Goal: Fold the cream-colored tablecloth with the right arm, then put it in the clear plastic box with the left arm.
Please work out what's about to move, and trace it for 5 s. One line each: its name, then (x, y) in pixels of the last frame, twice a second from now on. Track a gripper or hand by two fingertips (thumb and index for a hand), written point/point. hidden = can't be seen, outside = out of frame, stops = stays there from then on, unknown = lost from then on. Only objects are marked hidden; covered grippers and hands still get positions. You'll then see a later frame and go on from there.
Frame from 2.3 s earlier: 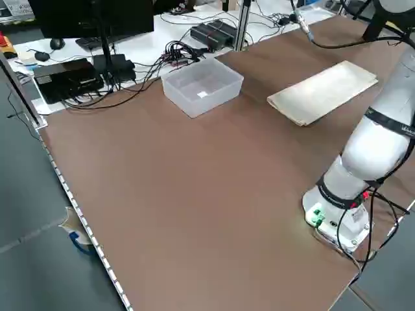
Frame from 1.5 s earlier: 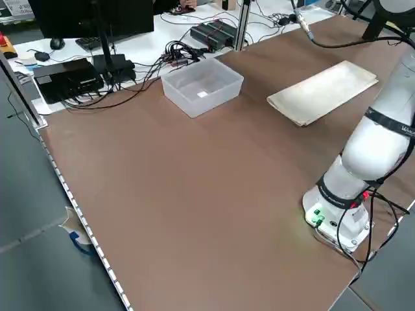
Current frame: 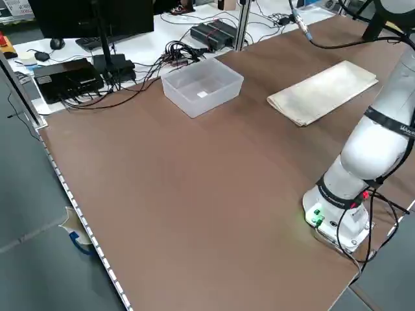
right gripper: outside outside (357, 49)/(365, 51) (356, 53)/(364, 55) (355, 59)/(363, 61) (354, 64)/(362, 66) (354, 66)/(362, 67) (354, 69)/(362, 68) (354, 71)/(362, 68) stops

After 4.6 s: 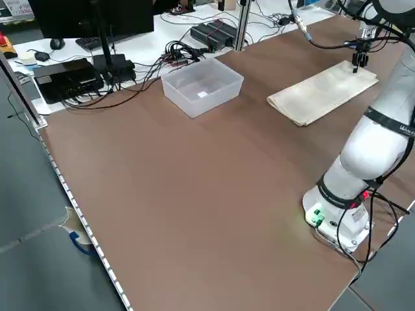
cream-colored tablecloth: (322, 92) (322, 92) (322, 92) (323, 91) (327, 85) (330, 80) (334, 73) (335, 70) (337, 67) stops
right gripper: (355, 73)/(362, 68) (355, 73)/(360, 70) (356, 73)/(359, 71) (356, 71)/(358, 69) (359, 60)/(361, 58) (361, 48)/(363, 47) (365, 38)/(367, 37) (367, 33)/(369, 31) (370, 28)/(372, 27) (369, 26)/(370, 24) (367, 24)/(369, 22)

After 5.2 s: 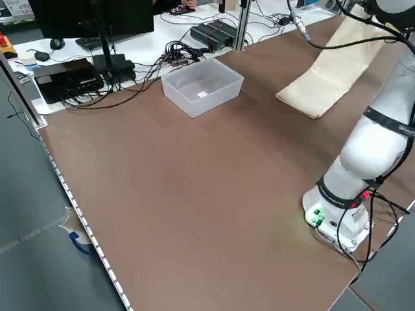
cream-colored tablecloth: (337, 65) (336, 64) (333, 67) (330, 71) (328, 73) (326, 73) (324, 76) (322, 78) (319, 80) (317, 82) (316, 84)
right gripper: (367, 23)/(369, 21) (367, 21)/(369, 20) (362, 29)/(364, 28) (357, 37)/(359, 35) (353, 40)/(355, 39) (350, 41)/(352, 40) (347, 45)/(349, 43) (343, 49)/(345, 48) (339, 54)/(341, 52) (334, 58)/(336, 57) (332, 64)/(334, 62)

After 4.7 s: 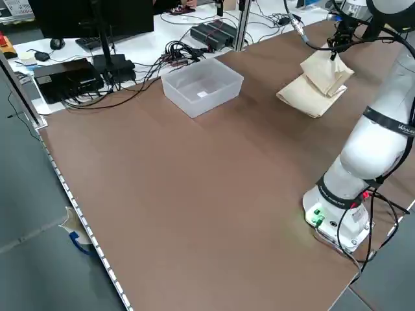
cream-colored tablecloth: (316, 83) (316, 85) (315, 88) (313, 90) (312, 93) stops
right gripper: (332, 60)/(334, 59) (331, 66)/(333, 64) (329, 67)/(333, 66) (326, 68)/(333, 67) (322, 69)/(332, 68) (321, 60)/(333, 60) (316, 53)/(330, 51) (296, 62)/(310, 54) (276, 71)/(290, 57) (275, 82)/(290, 68) (275, 92)/(290, 79)

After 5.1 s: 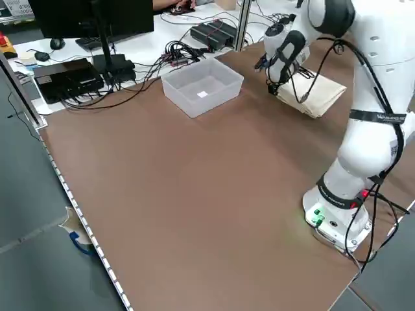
cream-colored tablecloth: (310, 93) (310, 93) (310, 93) (309, 95) (307, 97) stops
right gripper: (275, 95)/(290, 81) (277, 97)/(290, 85) (279, 100)/(290, 90) (280, 98)/(289, 90) (280, 93)/(287, 88) (280, 89)/(285, 86) (285, 86)/(288, 84) (292, 84)/(295, 83) (299, 82)/(301, 82) (305, 83)/(307, 82) (309, 85)/(311, 84)

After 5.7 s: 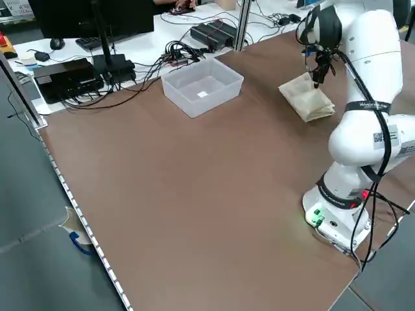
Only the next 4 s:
right gripper: (315, 88)/(317, 87) (310, 79)/(316, 75) (305, 70)/(314, 64) (299, 68)/(313, 60) (293, 70)/(311, 62) (288, 74)/(309, 65) (285, 83)/(305, 74) (282, 92)/(301, 83) (280, 98)/(298, 91)
human hand: (178, 8)/(192, 8) (178, 8)/(192, 8) (179, 8)/(192, 8) (182, 7)/(193, 8) (186, 6)/(194, 9) (189, 5)/(195, 9) stops

